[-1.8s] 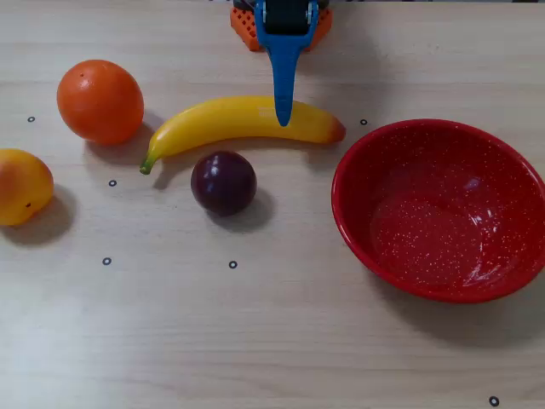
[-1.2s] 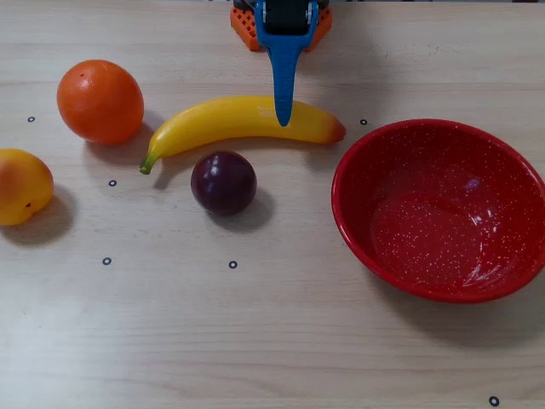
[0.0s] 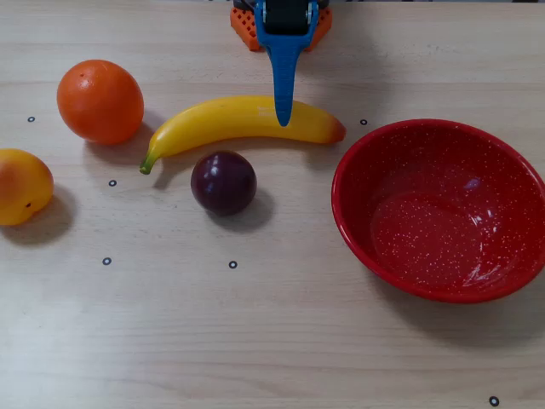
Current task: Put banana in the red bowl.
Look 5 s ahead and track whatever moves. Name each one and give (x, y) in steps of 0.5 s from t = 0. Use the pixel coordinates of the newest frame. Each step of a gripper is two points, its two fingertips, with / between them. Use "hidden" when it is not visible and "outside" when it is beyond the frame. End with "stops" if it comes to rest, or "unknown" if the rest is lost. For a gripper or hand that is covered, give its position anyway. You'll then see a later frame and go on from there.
blue robot gripper: (284, 125)/(283, 123) (281, 125)/(280, 123) (283, 125)/(282, 123) (284, 127)/(283, 124) (284, 94)/(282, 92) (276, 25)/(274, 23) (266, 12)/(264, 10) (258, 13)/(253, 10) (266, 64)/(250, 48) (264, 102)/(241, 76) (254, 121)/(235, 87)

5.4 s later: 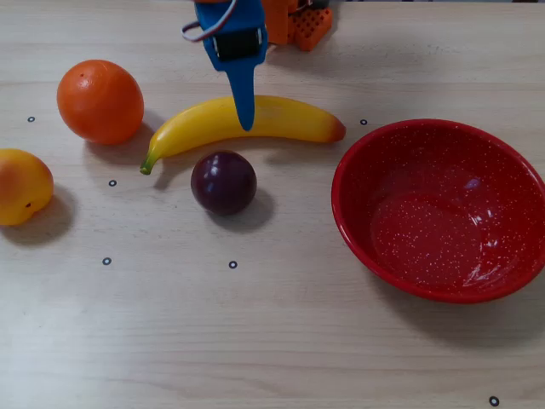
yellow banana: (240, 121) (240, 121) (242, 124) (243, 123) (244, 118) (240, 108) (219, 84) (250, 78) (345, 110) (414, 156) (434, 168)
blue robot gripper: (247, 130)/(237, 89) (255, 153)/(241, 102) (253, 153)/(241, 108) (251, 151)/(241, 109) (252, 145)/(242, 105) (249, 137)/(238, 97) (229, 118)/(224, 76) (263, 115)/(234, 71) (367, 145)/(316, 101) (441, 182)/(378, 147) (462, 191)/(399, 160)

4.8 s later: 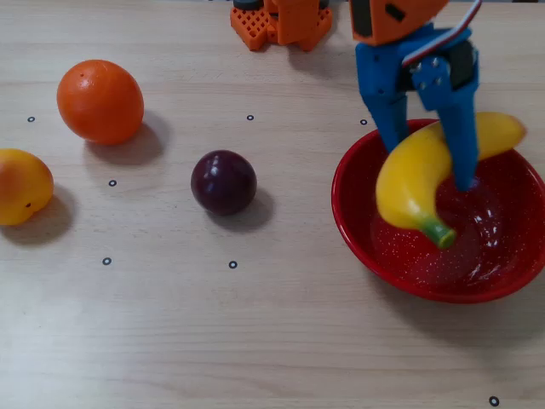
yellow banana: (435, 165) (433, 172) (442, 182) stops
blue robot gripper: (464, 189)/(400, 157) (458, 193)/(397, 165) (482, 190)/(414, 178) (455, 176)/(421, 175) (396, 129)/(390, 130) (307, 83)/(304, 82) (272, 75)/(270, 73) (273, 96)/(272, 94) (278, 110)/(277, 107) (282, 121)/(281, 118) (282, 121)/(281, 118)

